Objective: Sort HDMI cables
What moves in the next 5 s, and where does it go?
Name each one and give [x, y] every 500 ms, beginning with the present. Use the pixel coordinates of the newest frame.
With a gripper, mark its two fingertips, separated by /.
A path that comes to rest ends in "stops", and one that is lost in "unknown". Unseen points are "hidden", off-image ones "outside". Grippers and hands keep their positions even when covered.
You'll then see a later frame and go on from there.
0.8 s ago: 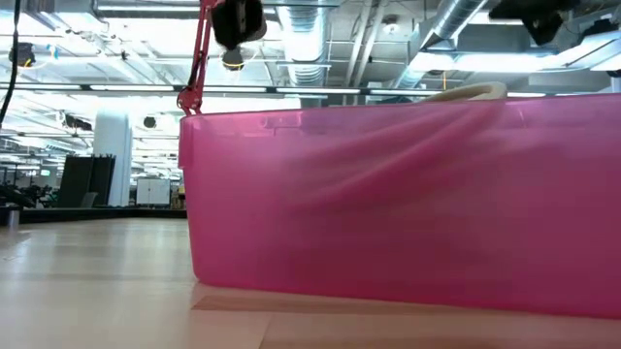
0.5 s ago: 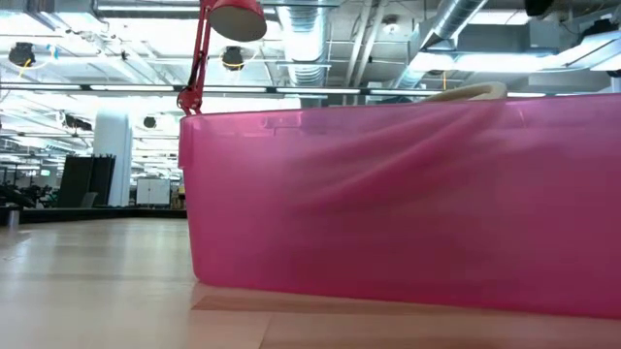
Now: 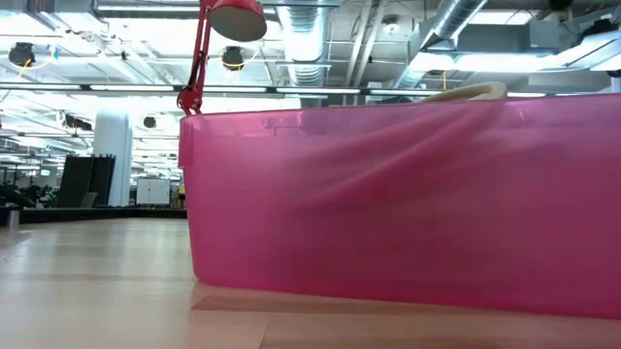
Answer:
robot's left gripper: outside outside outside outside outside outside outside [144, 55]/[144, 55] [147, 69]/[147, 69] [150, 77]/[149, 76] [152, 92]/[150, 92]
robot's right gripper: outside outside outside outside outside outside outside [503, 42]/[503, 42] [496, 75]/[496, 75] [493, 79]/[493, 79] [493, 79]/[493, 79]

